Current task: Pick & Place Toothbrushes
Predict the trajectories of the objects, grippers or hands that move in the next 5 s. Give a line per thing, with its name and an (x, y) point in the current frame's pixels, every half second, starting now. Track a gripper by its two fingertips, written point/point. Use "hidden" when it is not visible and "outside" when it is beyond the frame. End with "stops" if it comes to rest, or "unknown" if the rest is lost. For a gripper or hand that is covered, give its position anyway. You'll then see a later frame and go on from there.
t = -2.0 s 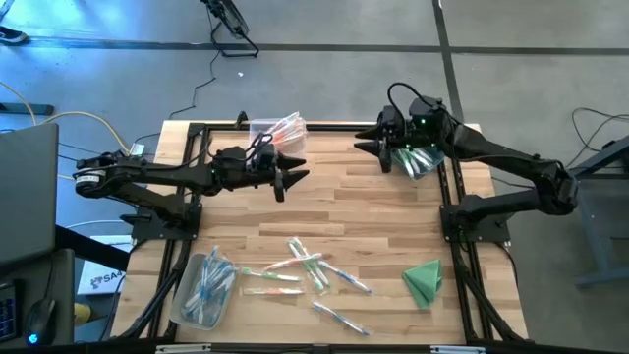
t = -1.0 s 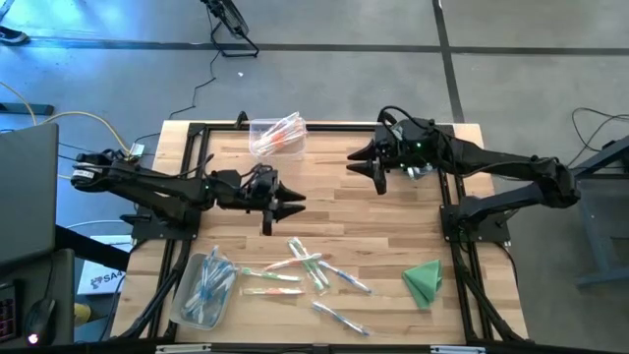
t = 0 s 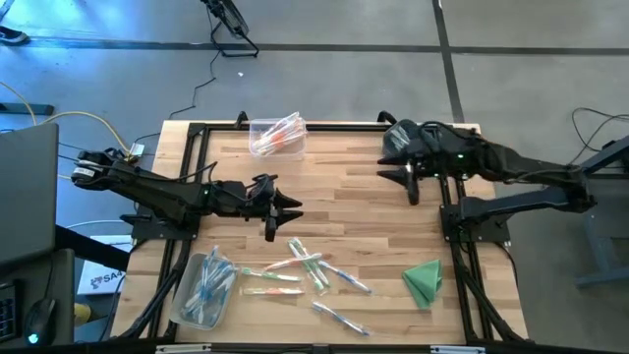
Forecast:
robot's left gripper: (303, 205)/(304, 213) (304, 206)/(306, 214) (296, 221)/(299, 230) (294, 224)/(298, 233) (287, 235)/(291, 243) (284, 239)/(288, 247) (284, 256)/(287, 262) (285, 259)/(288, 264) (287, 261)/(290, 267) stops
robot's right gripper: (376, 173)/(377, 164) (396, 180)/(397, 172) (394, 184)/(395, 177) (394, 184)/(394, 177) (393, 184)/(394, 177) (393, 184)/(394, 177) (394, 178)/(395, 170) stops

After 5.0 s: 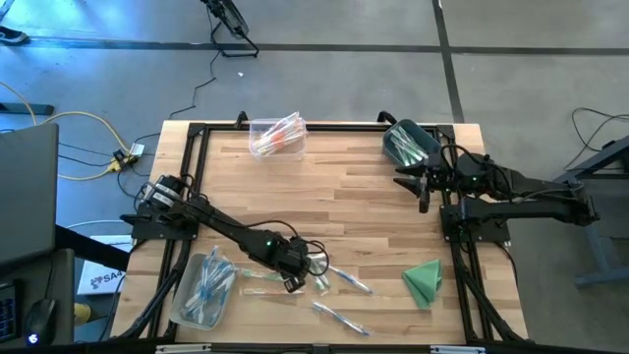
orange wrapped toothbrush: (295, 262) (295, 260) (300, 207) (292, 131) (281, 134) stops
robot's left gripper: (290, 265)/(293, 269) (290, 265)/(290, 266) (289, 200)/(289, 200) (289, 145)/(290, 146) (282, 136)/(282, 137) (277, 138)/(278, 139) (277, 138)/(280, 142) (275, 135)/(281, 142) (276, 125)/(282, 131) (277, 125)/(283, 131) (281, 121)/(287, 127)
robot's right gripper: (393, 179)/(395, 171) (393, 180)/(394, 171) (393, 180)/(394, 172) (394, 167)/(396, 159) (399, 150)/(404, 142) stops

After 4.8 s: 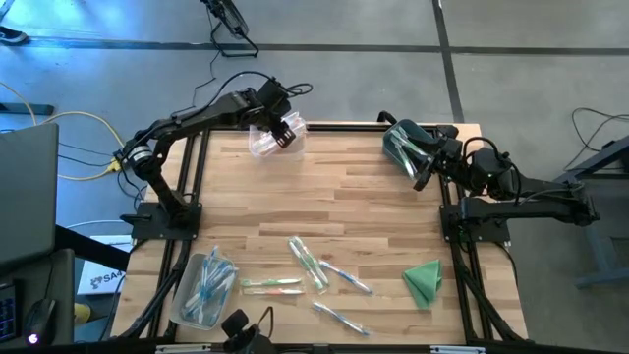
robot's left gripper: (279, 123)/(285, 129) (281, 120)/(287, 127) (281, 120)/(287, 127) (282, 121)/(288, 127) (294, 122)/(299, 129) (299, 123)/(303, 131) (281, 135)/(285, 144) (277, 148)/(280, 156) (277, 149)/(280, 155) (277, 150)/(280, 155) (282, 165)/(284, 172)
robot's right gripper: (401, 146)/(406, 138) (401, 146)/(406, 138) (401, 146)/(406, 138) (401, 146)/(406, 138) (401, 146)/(406, 138) (401, 146)/(406, 138) (400, 146)/(405, 139) (393, 162)/(396, 153) (388, 169)/(390, 160) (382, 172)/(384, 164) (380, 177)/(381, 168)

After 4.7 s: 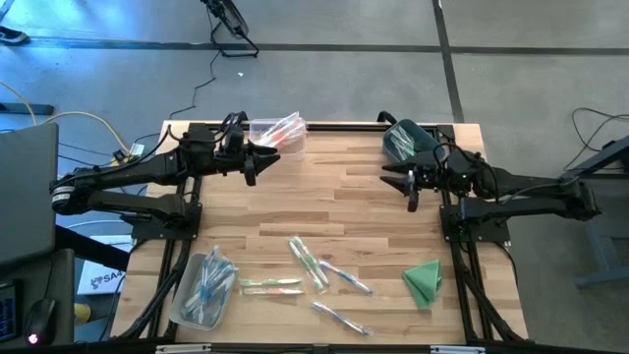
green wrapped toothbrush: (307, 266) (307, 266) (307, 266) (307, 266) (307, 266) (307, 266) (307, 266) (307, 266) (305, 266) (304, 263) (300, 256)
robot's left gripper: (277, 150)/(280, 155) (285, 175)/(287, 182) (286, 189)/(289, 197) (295, 197)/(298, 206) (306, 214)/(308, 223) (297, 232)/(295, 241) (302, 250)/(299, 259) (302, 251)/(298, 261) (300, 253)/(297, 262) (298, 256)/(296, 264) (291, 256)/(290, 258)

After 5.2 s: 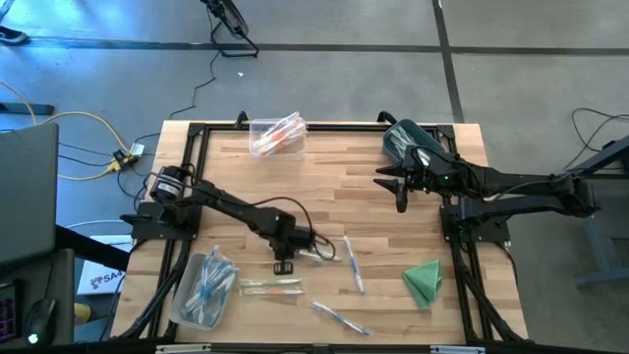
green wrapped toothbrush: (298, 252) (292, 240) (317, 220) (374, 144) (380, 150) (380, 151) (380, 151) (380, 151) (381, 149) (387, 145) (400, 150)
green wrapped toothbrush: (313, 253) (310, 227) stops
robot's left gripper: (288, 247)/(289, 250) (280, 238)/(281, 239) (308, 222)/(308, 223) (358, 159)/(359, 160) (378, 153)/(378, 154) (377, 156)/(378, 157) (376, 158)/(376, 159) (376, 158)/(376, 159) (374, 154)/(376, 163) (371, 142)/(374, 154) (360, 126)/(363, 137)
robot's right gripper: (373, 179)/(375, 171) (373, 179)/(375, 171) (383, 182)/(384, 174) (400, 171)/(400, 163) (385, 157)/(388, 150) (374, 158)/(376, 149) (372, 153)/(372, 151) (372, 152)/(372, 152) (373, 151)/(373, 151) (375, 148)/(375, 148) (393, 137)/(394, 136)

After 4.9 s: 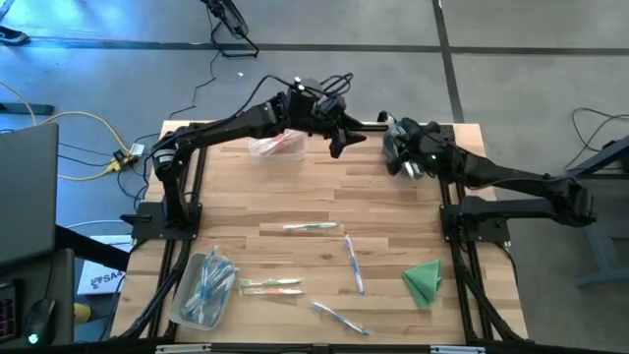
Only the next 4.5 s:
robot's left gripper: (362, 127)/(365, 138) (359, 129)/(362, 140) (357, 131)/(360, 142) (357, 131)/(360, 142) (355, 133)/(358, 144) (354, 133)/(358, 143) (326, 178)/(326, 178) (307, 206)/(307, 206) (292, 217)/(292, 217) (298, 212)/(301, 219)
robot's right gripper: (390, 137)/(391, 136) (405, 134)/(406, 134) (417, 141)/(418, 140) (414, 146)/(424, 141) (386, 140)/(393, 136) (381, 143)/(384, 139) (387, 143)/(387, 143) (385, 153)/(385, 153) stops

